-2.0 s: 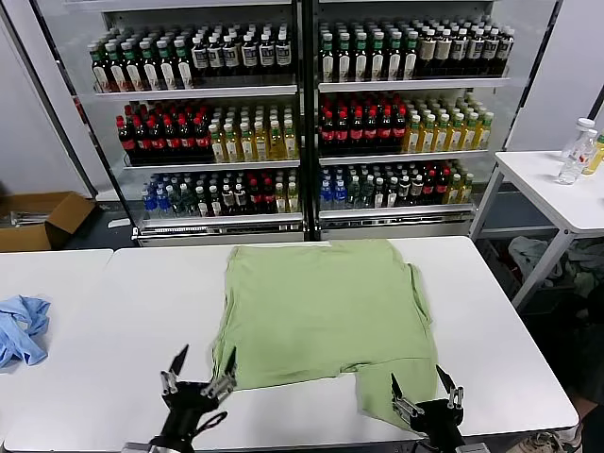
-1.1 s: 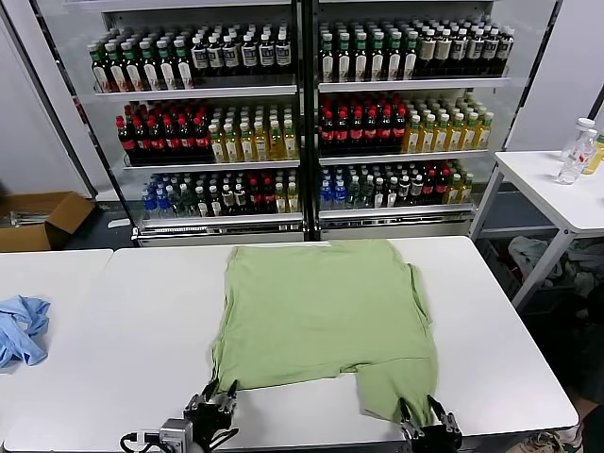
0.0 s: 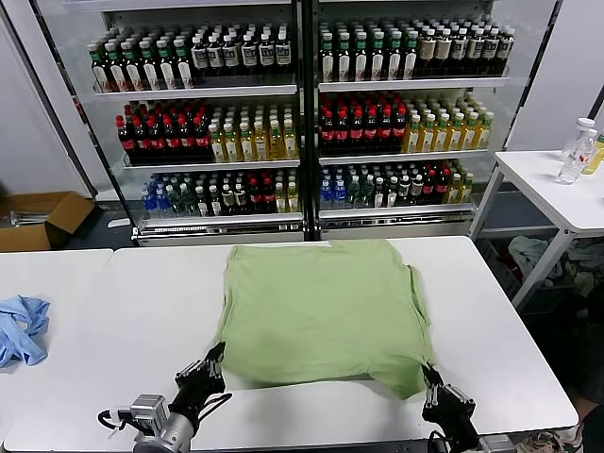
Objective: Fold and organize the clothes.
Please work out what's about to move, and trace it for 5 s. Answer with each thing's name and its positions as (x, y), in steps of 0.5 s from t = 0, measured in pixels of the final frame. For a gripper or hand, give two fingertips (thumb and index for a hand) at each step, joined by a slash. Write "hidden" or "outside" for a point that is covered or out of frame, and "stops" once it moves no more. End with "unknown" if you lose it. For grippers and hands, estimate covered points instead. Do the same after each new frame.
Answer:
green polo shirt: (327, 314) (324, 312) (322, 310) (321, 307) (322, 301) (323, 295) (323, 291) (323, 291) (322, 291) (322, 299) (323, 317)
robot's left gripper: (224, 339)/(227, 339) (225, 340)/(233, 340) (211, 373)/(242, 377) (223, 382)/(238, 385) (222, 362)/(224, 362) (224, 324)/(226, 324) (232, 307)/(235, 307) (213, 315)/(234, 317) (221, 324)/(239, 325) (228, 338)/(230, 338) (214, 371)/(217, 371)
robot's right gripper: (426, 350)/(423, 350) (421, 335)/(418, 335) (420, 334)/(417, 334) (422, 330)/(420, 331) (426, 319)/(423, 320) (424, 297)/(422, 298) (414, 299)/(409, 300) (425, 310)/(400, 315) (420, 319)/(398, 323) (416, 333)/(412, 334) (426, 364)/(421, 366)

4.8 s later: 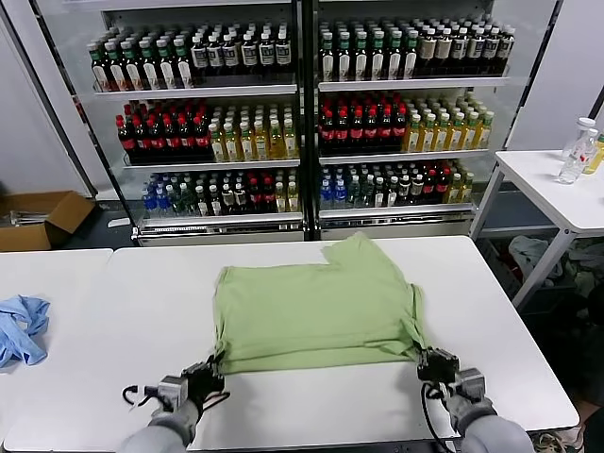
green polo shirt: (323, 310) (323, 327) (323, 343) (322, 342) (320, 341) (319, 340) (318, 340) (318, 343) (319, 348) (322, 352) (324, 352)
grey handheld controller: hidden hidden hidden hidden hidden (584, 253) (592, 243) hidden hidden hidden hidden
human hand: outside outside outside outside outside (596, 236)/(563, 269) (601, 255)/(576, 262) outside outside outside outside
robot's left gripper: (220, 357)/(223, 357) (197, 372)/(211, 374) (183, 333)/(220, 338) (198, 300)/(232, 303) (208, 292)/(239, 294) (220, 294)/(235, 295) (225, 297)/(227, 297) (217, 292)/(219, 292) (219, 313)/(221, 313) (221, 327)/(223, 327) (221, 328)/(223, 329)
robot's right gripper: (421, 350)/(418, 351) (436, 353)/(418, 359) (444, 305)/(406, 315) (419, 269)/(386, 274) (395, 259)/(366, 263) (376, 268)/(363, 270) (369, 261)/(367, 261) (379, 259)/(377, 259) (387, 289)/(384, 290) (392, 281)/(382, 281) (384, 262)/(360, 259)

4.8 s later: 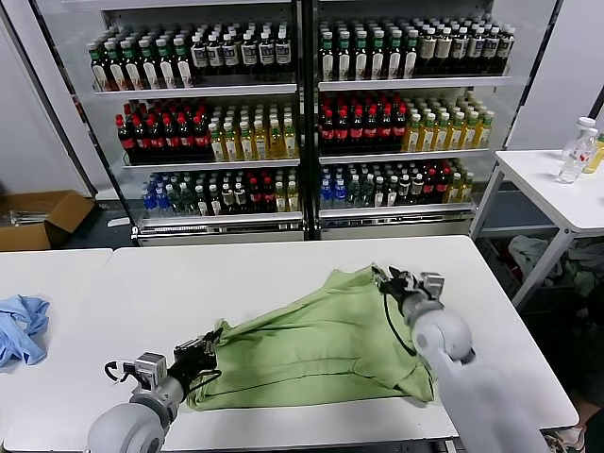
green polo shirt: (324, 352) (324, 353) (325, 353) (326, 354) (318, 359) (311, 363) (307, 363) (302, 363) (281, 360) (210, 350) (226, 349)
grey handheld controller: hidden hidden hidden hidden hidden hidden hidden hidden (592, 279) (587, 249) hidden
human hand: outside outside outside outside outside outside outside outside (601, 311)/(576, 298) (598, 291)/(563, 266) outside
robot's left gripper: (221, 328)/(223, 328) (221, 330)/(223, 330) (221, 328)/(223, 328) (219, 327)/(221, 327) (218, 339)/(220, 339) (204, 344)/(217, 346) (185, 363)/(220, 364) (205, 369)/(220, 369) (178, 354)/(180, 354) (89, 314)/(92, 314) (183, 308)/(185, 307)
robot's right gripper: (388, 266)/(368, 265) (375, 265)/(361, 263) (372, 270)/(369, 269) (380, 266)/(378, 265) (397, 305)/(394, 304) (404, 329)/(388, 330) (416, 341)/(380, 344) (421, 337)/(385, 340) (421, 331)/(385, 334) (424, 327)/(388, 330) (429, 328)/(393, 331)

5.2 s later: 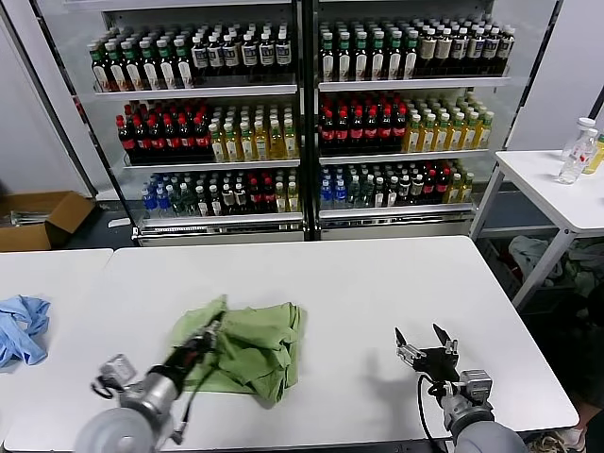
green polo shirt: (240, 350) (240, 351) (240, 351) (242, 351) (251, 351) (257, 351) (182, 338) (154, 329) (222, 324) (280, 321) (293, 324)
human hand: outside outside (591, 295)/(557, 304) (582, 301)/(573, 312) (560, 315)/(574, 312) (554, 316)/(572, 313) outside outside outside outside outside
robot's left gripper: (226, 315)/(227, 314) (266, 322)/(277, 317) (199, 331)/(229, 322) (186, 339)/(215, 328) (207, 337)/(217, 331) (216, 328)/(217, 327) (150, 307)/(151, 306) (139, 285)/(141, 284) (275, 285)/(276, 284) (328, 287)/(342, 285) (251, 285)/(286, 283)
robot's right gripper: (433, 329)/(396, 332) (433, 330)/(396, 333) (430, 329)/(393, 332) (430, 328)/(393, 330) (432, 328)/(395, 330) (437, 325)/(399, 327) (435, 320)/(397, 322) (435, 318)/(397, 320) (459, 316)/(418, 317) (455, 308)/(415, 308) (380, 308)/(347, 307)

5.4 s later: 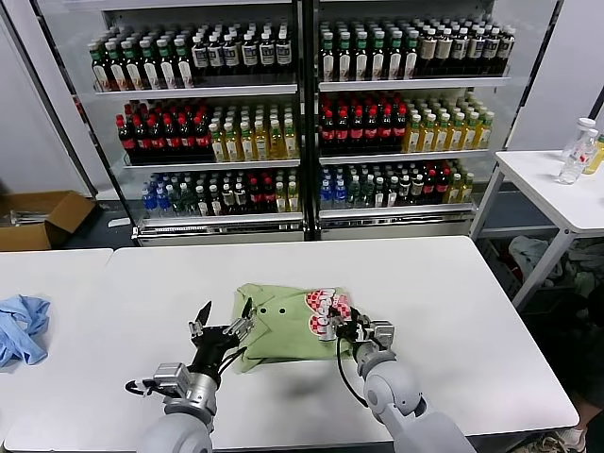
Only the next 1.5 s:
green polo shirt: (293, 325) (317, 322) (340, 319) (354, 317)
robot's left gripper: (214, 302)/(251, 298) (208, 310)/(247, 307) (211, 316)/(251, 314) (207, 321)/(249, 321)
robot's right gripper: (349, 313)/(329, 313) (384, 302)/(381, 302) (431, 281)/(409, 285) (469, 302)/(425, 308)

